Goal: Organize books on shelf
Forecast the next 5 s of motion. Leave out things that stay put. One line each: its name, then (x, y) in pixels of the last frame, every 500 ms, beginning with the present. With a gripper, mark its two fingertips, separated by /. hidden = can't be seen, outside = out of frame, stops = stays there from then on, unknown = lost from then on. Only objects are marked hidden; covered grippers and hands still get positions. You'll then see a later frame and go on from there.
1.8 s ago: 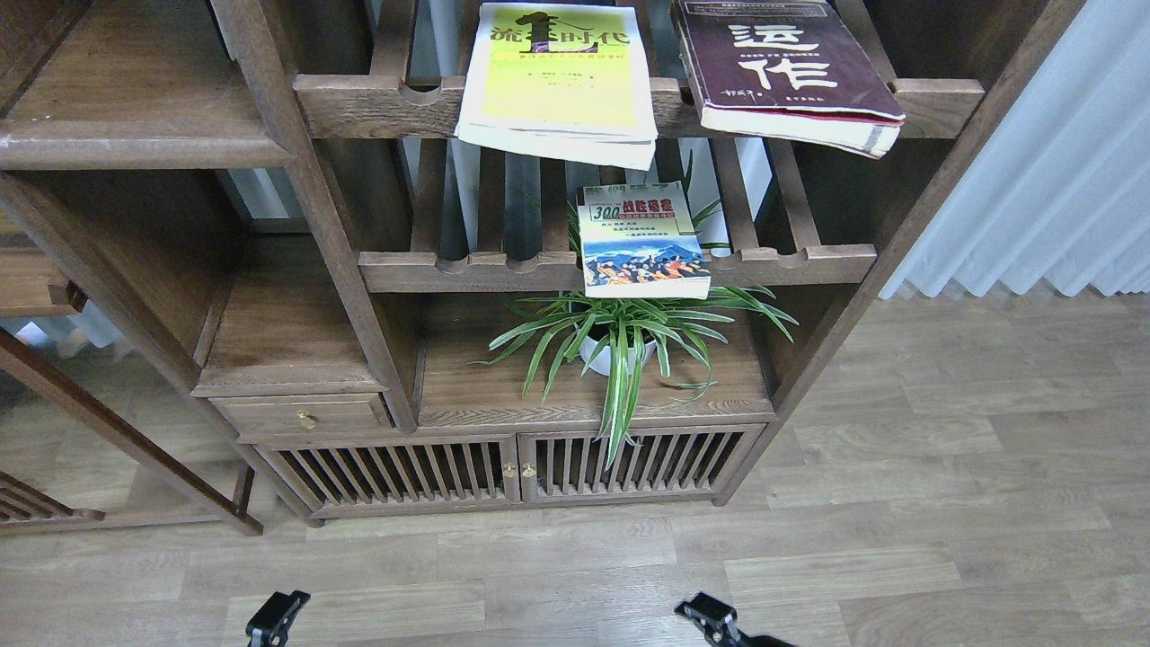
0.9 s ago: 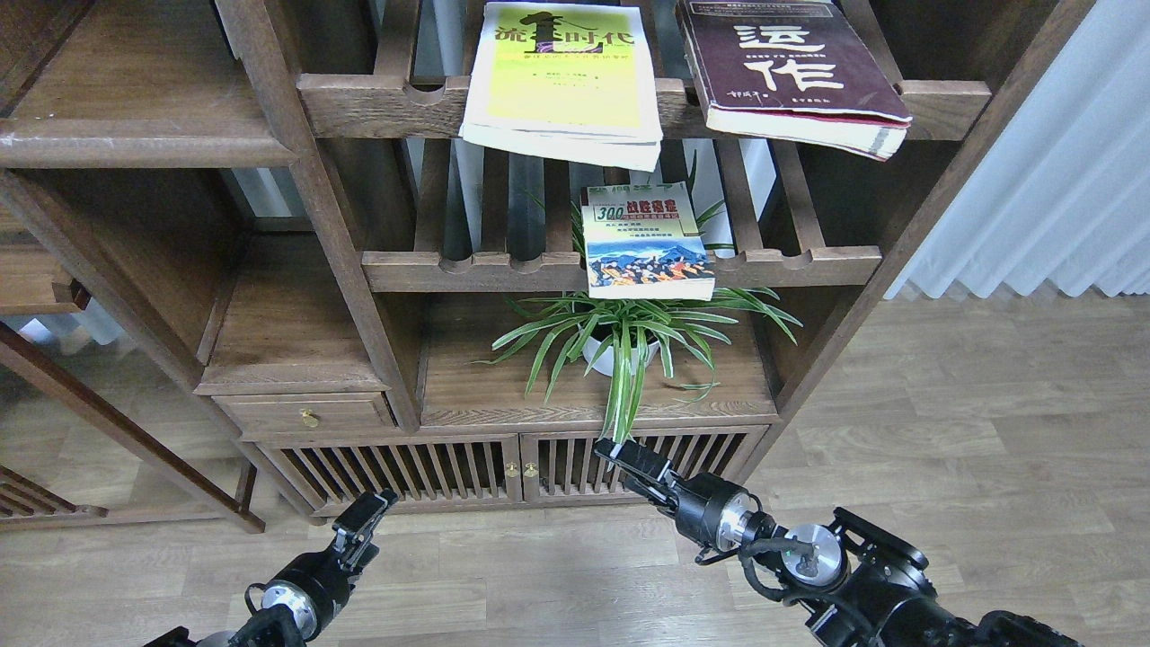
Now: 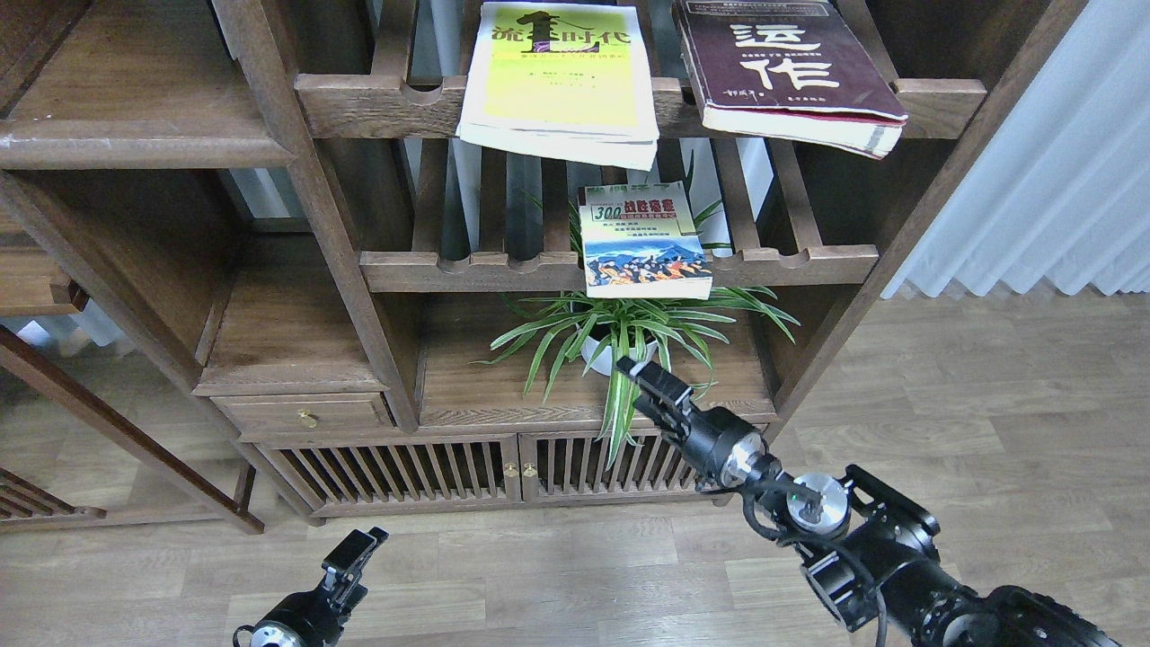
white and blue illustrated book: (643, 241) (643, 241) (643, 241) (643, 239) (639, 238) (603, 246) (591, 321) (577, 402) (579, 446) (583, 465) (561, 464)
robot's left gripper: (353, 554)/(409, 589) (353, 555)/(409, 589) (352, 554)/(408, 588) (353, 553)/(409, 587) (353, 554)/(409, 588) (353, 550)/(409, 584) (382, 533)/(437, 569) (439, 495)/(493, 536) (471, 515)/(525, 561) (473, 492)/(527, 537) (473, 451)/(528, 495)
robot's right gripper: (657, 283)/(602, 326) (660, 274)/(605, 314) (672, 259)/(620, 295) (680, 252)/(640, 277) (655, 260)/(642, 269) (631, 248)/(629, 250) (608, 336)/(606, 338) (585, 439)/(582, 441) (600, 476)/(598, 478) (593, 485)/(590, 488) (576, 481)/(573, 484)

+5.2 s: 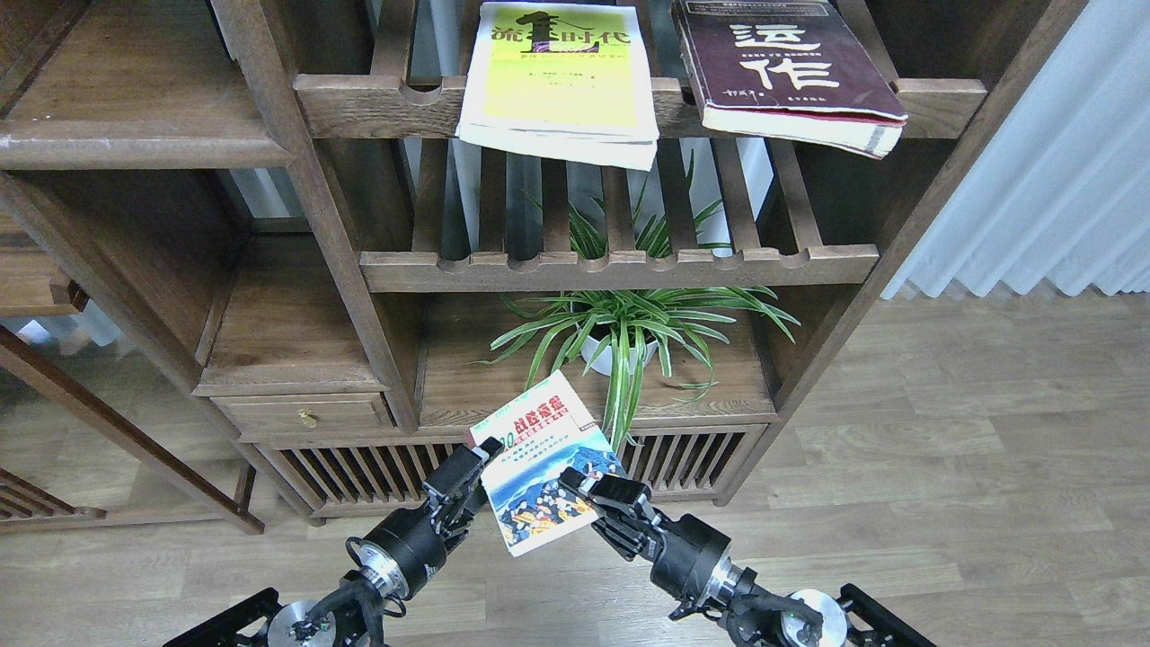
white and blue illustrated book: (548, 462) (536, 469) (532, 496) (528, 522) (416, 526) (241, 447) (145, 297) (72, 159) (50, 106) (69, 42) (74, 23)
robot's left gripper: (482, 444)/(537, 488) (507, 438)/(555, 477) (495, 447)/(495, 447) (506, 485)/(507, 485) (373, 485)/(374, 485) (217, 405)/(218, 406) (169, 225)/(170, 227) (65, 63)/(66, 65) outside outside outside
robot's right gripper: (557, 483)/(555, 487) (543, 488)/(540, 492) (540, 491)/(536, 496) (556, 484)/(533, 514) (606, 466)/(567, 512) (620, 460)/(580, 504) stops

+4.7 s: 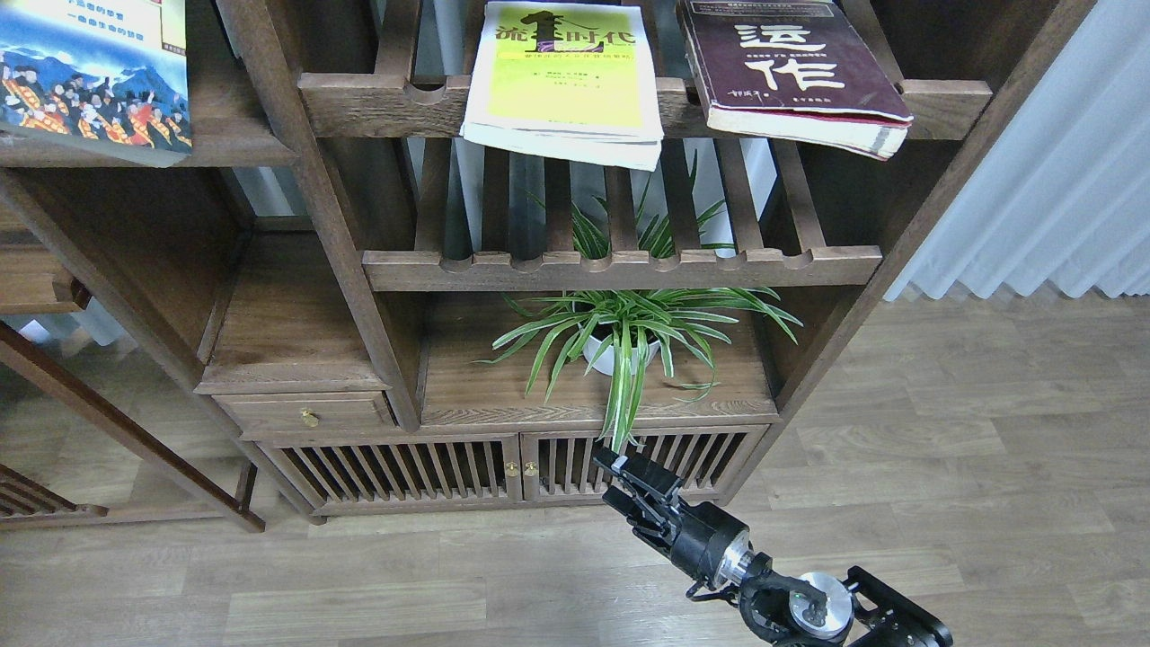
white and blue illustrated book: (77, 27) (71, 19) (65, 11) (67, 16) (94, 58) (111, 97) stops
robot's left gripper: outside outside outside outside outside outside outside/(180, 25) outside/(188, 37) outside/(61, 114) outside outside/(33, 398)
robot's right gripper: (622, 457)/(581, 502) (622, 459)/(581, 504) (624, 463)/(582, 509) (626, 466)/(584, 511) (626, 467)/(584, 512) (626, 468)/(584, 512) (626, 467)/(584, 512) (627, 466)/(585, 511) (626, 467)/(584, 512) (628, 472)/(585, 517) (630, 482)/(587, 528)

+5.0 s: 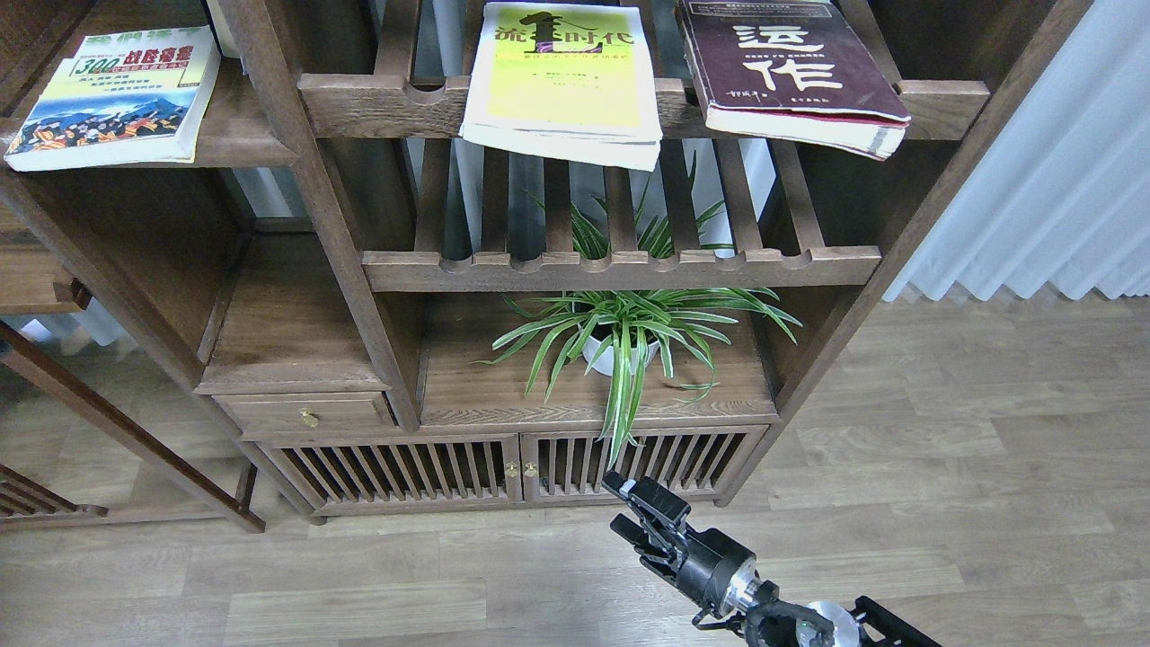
thick maroon book: (789, 68) (789, 68) (789, 68) (789, 68) (789, 68) (788, 66) (790, 53) (794, 33) (853, 28) (928, 29) (963, 163)
robot's left gripper: outside/(19, 387) (183, 501)/(245, 539) (228, 527)/(287, 564) (229, 525)/(288, 562) (232, 526)/(291, 562) (237, 526)/(296, 562) (238, 525)/(297, 562) (237, 527)/(296, 563) (236, 528)/(295, 564) (239, 532)/(297, 569) (241, 539)/(298, 577)
robot's right gripper: (630, 482)/(586, 528) (608, 395)/(560, 442) (683, 270)/(625, 315) (756, 175)/(691, 217) (800, 115)/(727, 159) (820, 71)/(746, 110) (800, 70)/(749, 96) (802, 56)/(797, 59) (869, 22)/(867, 23) (950, 67)/(947, 68) (983, 230)/(980, 231)

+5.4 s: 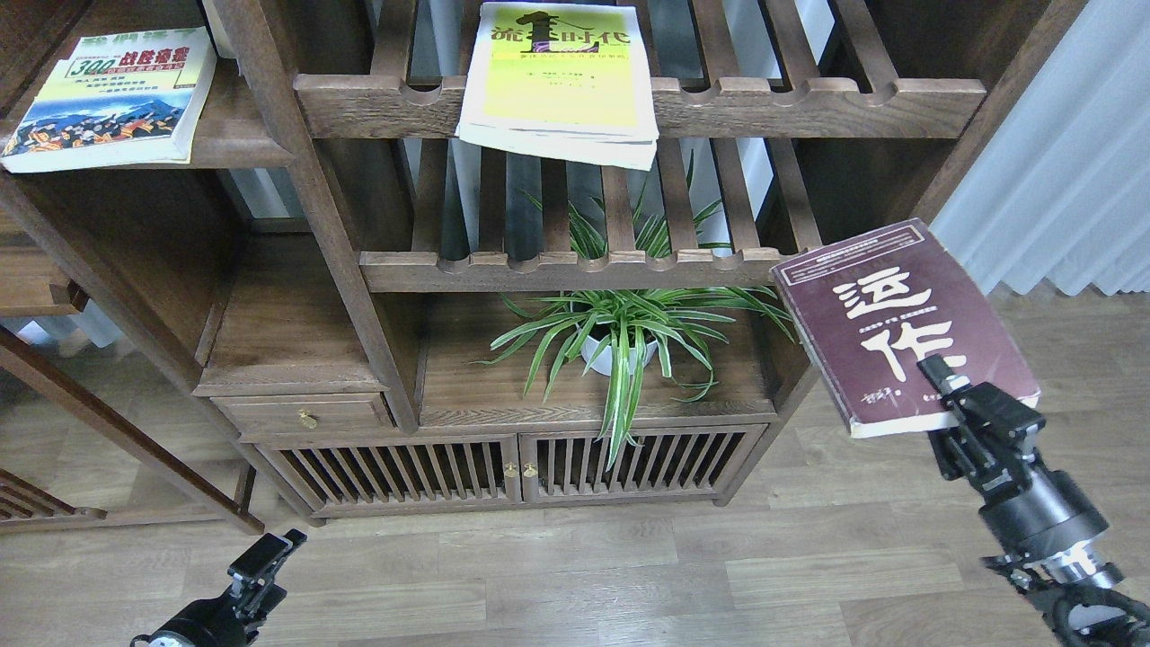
thick maroon book: (902, 325) (792, 349) (595, 385) (580, 417) (558, 414) (555, 402) (549, 412) (464, 432) (276, 404) (122, 259) (43, 132)
robot's left gripper: (272, 544)/(329, 581) (368, 505)/(424, 545) (431, 449)/(485, 494) (475, 428)/(531, 476) (513, 426)/(570, 473) (537, 407)/(564, 427) (538, 398)/(538, 398) (420, 434)/(421, 434) (247, 383)/(248, 384) (115, 247)/(116, 250) outside
robot's right gripper: (921, 362)/(919, 363) (728, 375)/(726, 376) (613, 413)/(611, 415) (599, 446)/(598, 448) (578, 431)/(576, 433) (563, 435)/(562, 437) (563, 434)/(560, 437) (599, 415)/(561, 464) stops

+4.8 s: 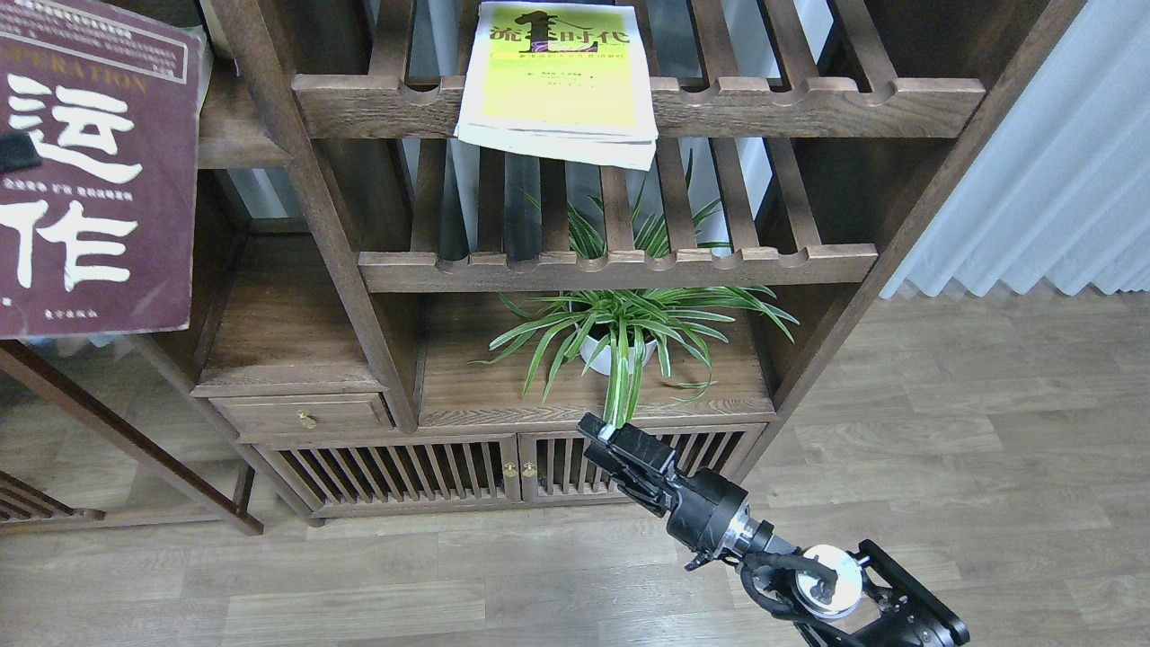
thick maroon book: (65, 169) (4, 64) (40, 28) (73, 4) (99, 3) (118, 11) (133, 21) (109, 37) stops
robot's left gripper: (1, 95)/(3, 99) outside outside outside outside outside outside outside outside outside outside

